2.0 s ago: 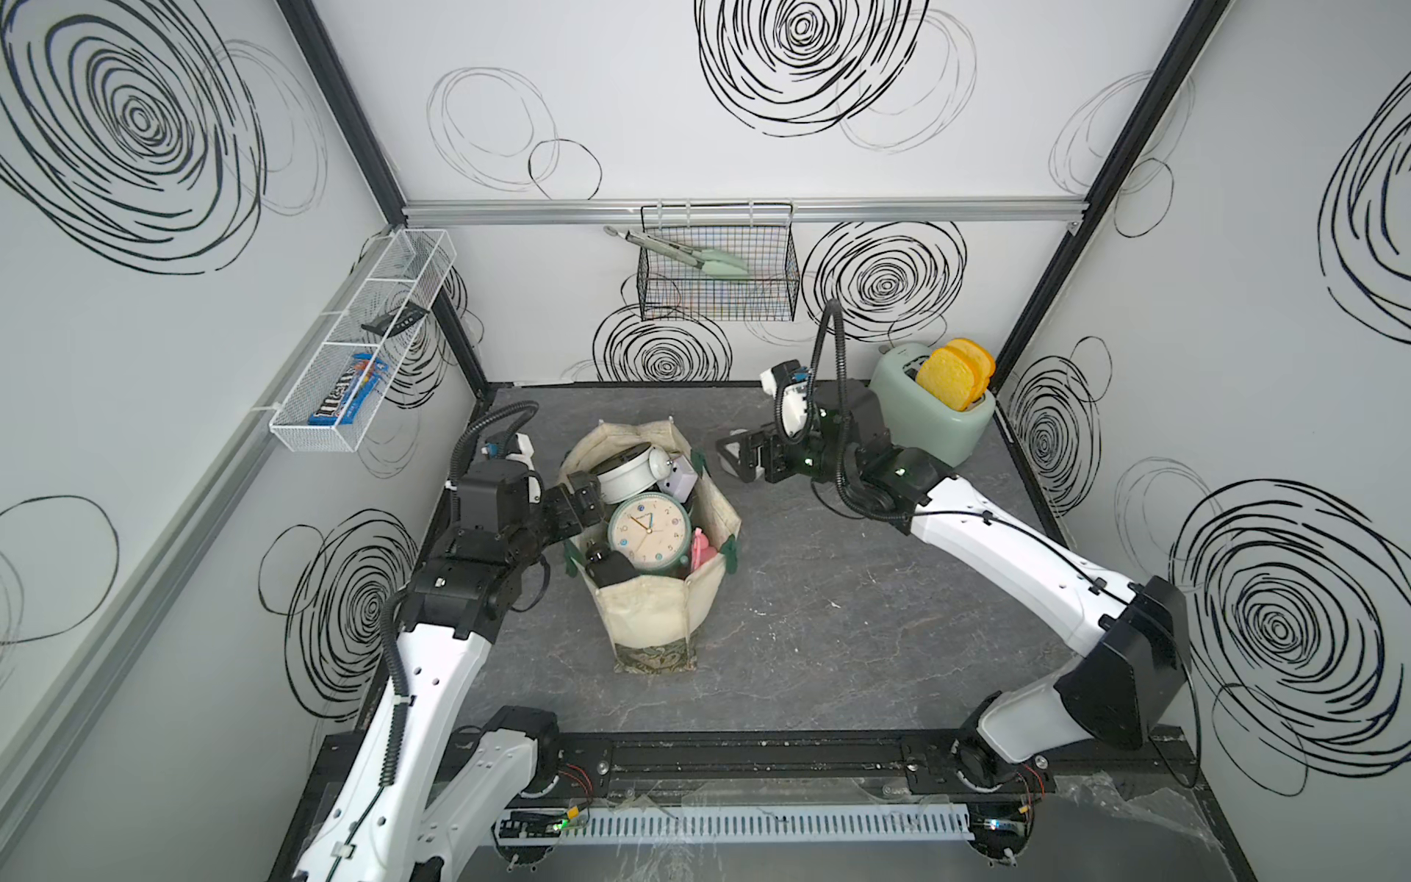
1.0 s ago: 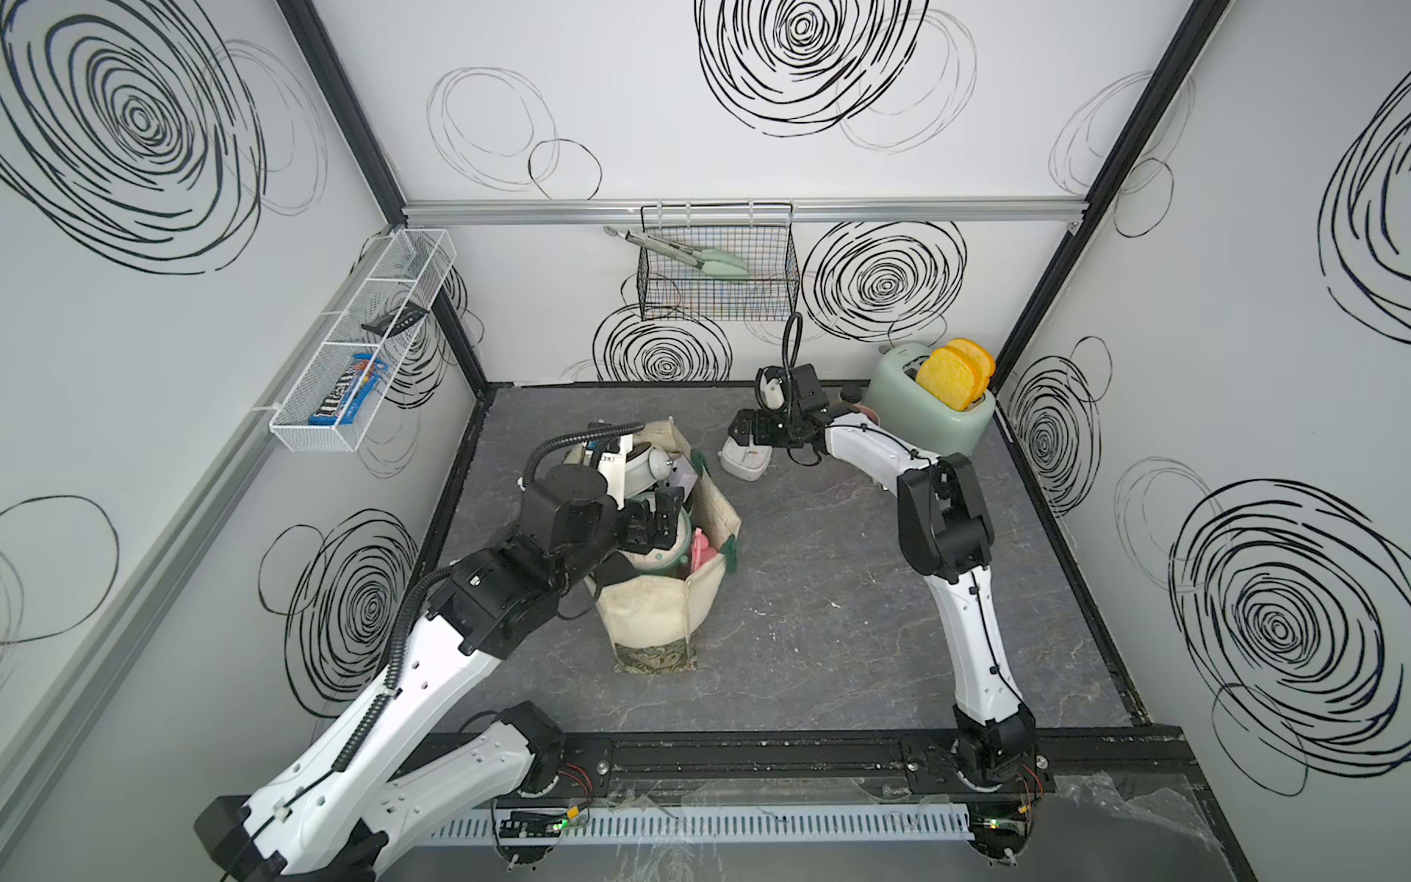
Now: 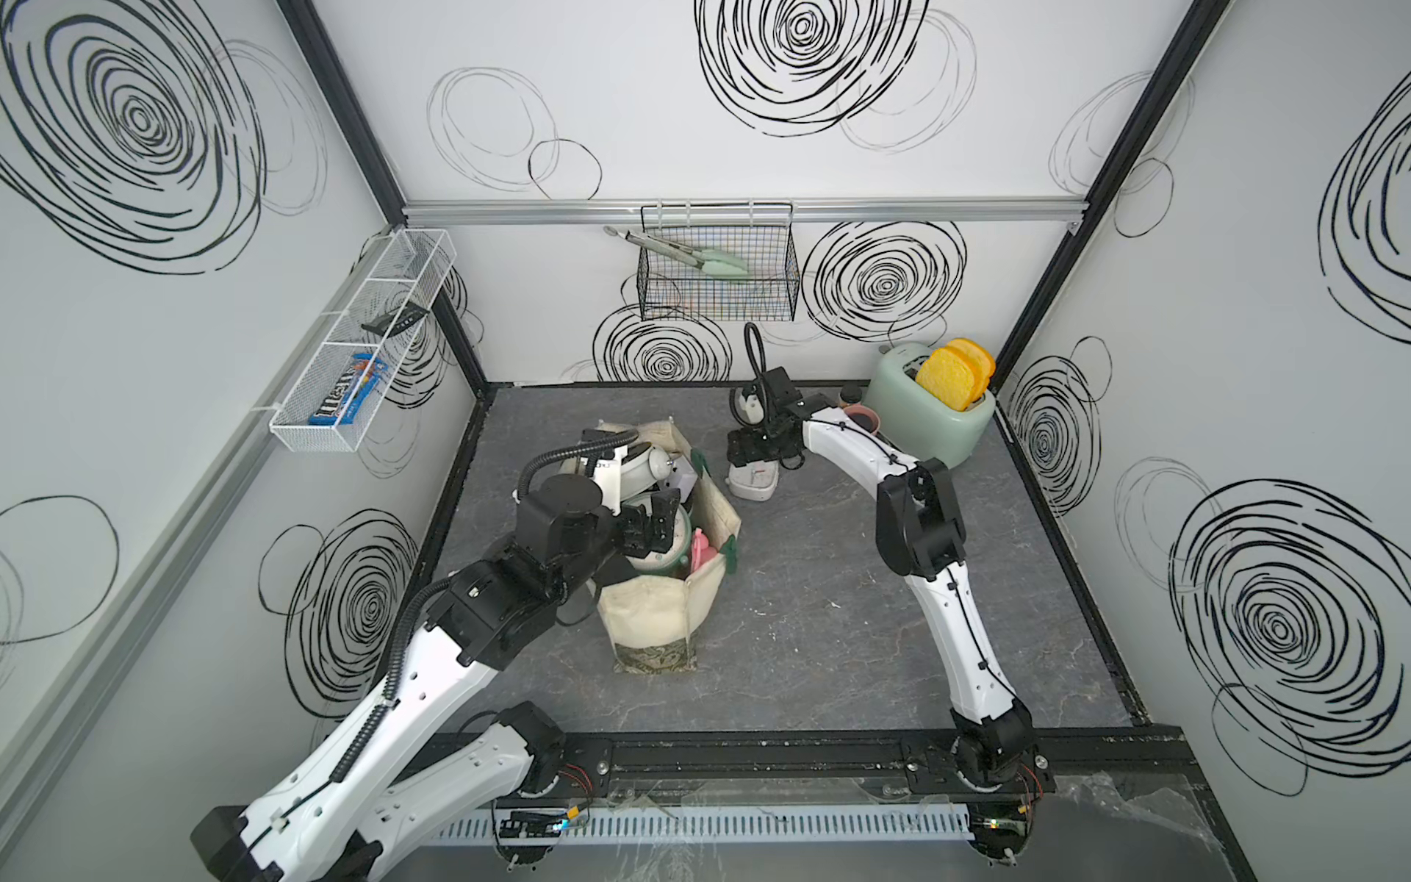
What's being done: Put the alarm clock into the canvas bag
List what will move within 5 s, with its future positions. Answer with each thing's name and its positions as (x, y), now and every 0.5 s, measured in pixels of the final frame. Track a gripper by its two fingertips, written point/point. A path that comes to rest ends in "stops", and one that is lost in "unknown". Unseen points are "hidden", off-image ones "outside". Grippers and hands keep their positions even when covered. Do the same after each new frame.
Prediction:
white square alarm clock: (752, 474) (785, 516) (787, 518) (787, 518) (784, 518) (782, 515) (779, 513) (781, 510) (781, 511) (782, 518) (799, 537)
robot's left gripper: (622, 483)/(679, 492) (614, 486)/(672, 496) (609, 491)/(667, 503) (608, 495)/(665, 507) (631, 503)/(684, 524) (652, 517)/(701, 546) (655, 524)/(704, 553) (656, 525)/(705, 554) (672, 527)/(721, 560) (758, 508)/(803, 539) (811, 507)/(841, 522)
robot's right gripper: (731, 455)/(767, 449) (776, 504)/(817, 494) (770, 490)/(820, 496) (771, 499)/(820, 514) (768, 508)/(816, 522) (759, 510)/(807, 520) (755, 508)/(802, 517) (775, 519)/(816, 531) (770, 513)/(804, 520) (796, 531)/(824, 537) (841, 537)/(867, 549)

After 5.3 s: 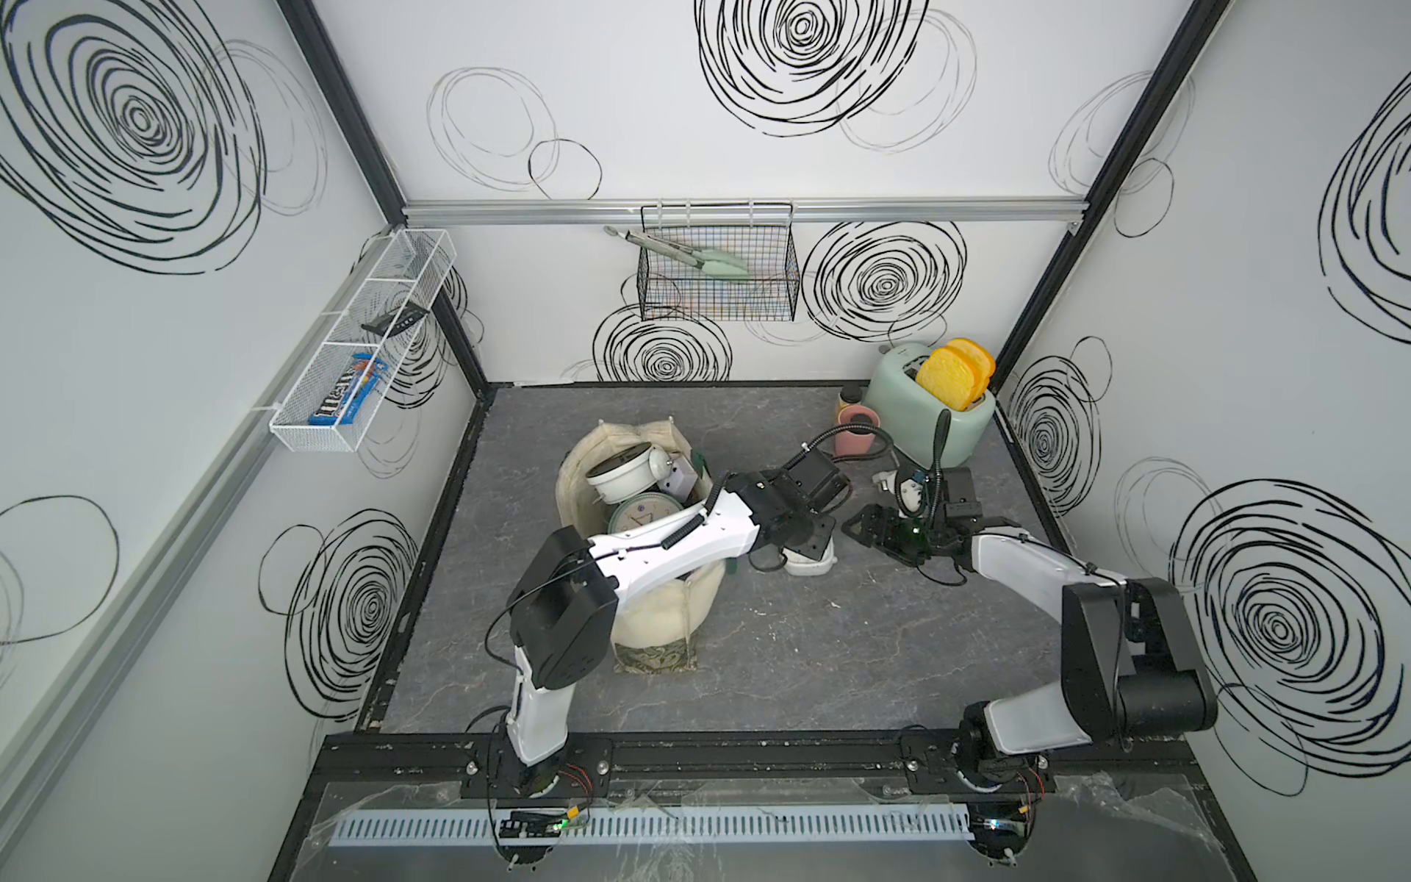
white square alarm clock: (809, 549) (811, 551) (811, 549) (810, 546) (818, 513) (801, 492) (765, 494) (760, 490) (733, 486) (688, 498) (653, 531)
robot's left gripper: (801, 525)/(822, 533) (787, 545)/(799, 548) (778, 543)/(789, 545) (779, 539)/(790, 541) (783, 477)/(830, 487) (704, 468)/(735, 478) (725, 485)/(748, 498) (731, 488)/(747, 498) (733, 484)/(739, 488) (642, 490)/(659, 486) (592, 506)/(641, 493)
robot's right gripper: (842, 529)/(872, 543) (827, 535)/(855, 551) (810, 540)/(834, 556) (803, 544)/(817, 554) (831, 513)/(840, 518) (807, 481)/(812, 481) (782, 484)/(781, 485) (780, 478)/(777, 481) (775, 471)/(770, 474) (726, 468)/(746, 466) (695, 501)/(713, 494)

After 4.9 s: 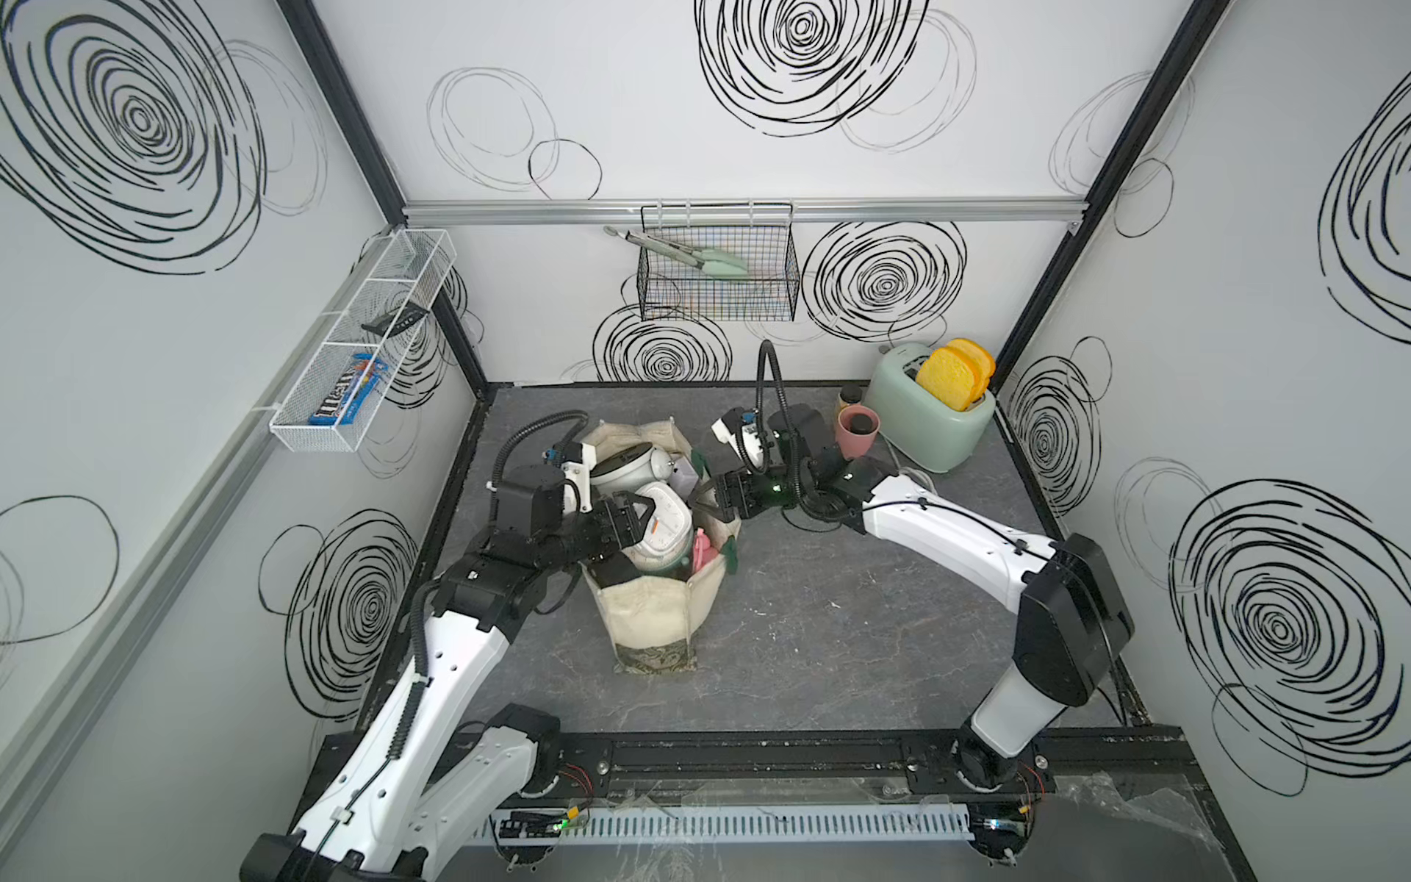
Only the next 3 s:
white square alarm clock: (657, 525) (682, 533) (722, 534) (762, 536) stops
cream canvas bag with green handles: (650, 545) (677, 539) (714, 532) (752, 525) stops
robot's left gripper: (623, 510)/(655, 501) (523, 515)/(580, 492) (624, 496)/(624, 496) (685, 482)/(686, 482) (658, 462)/(701, 453) (525, 463)/(580, 444) (523, 520)/(575, 507)
robot's right gripper: (691, 499)/(716, 489) (704, 499)/(709, 497) (726, 492)/(727, 492) (808, 472)/(809, 472) (804, 452)/(833, 454) (927, 431)/(971, 447) (929, 509)/(981, 523)

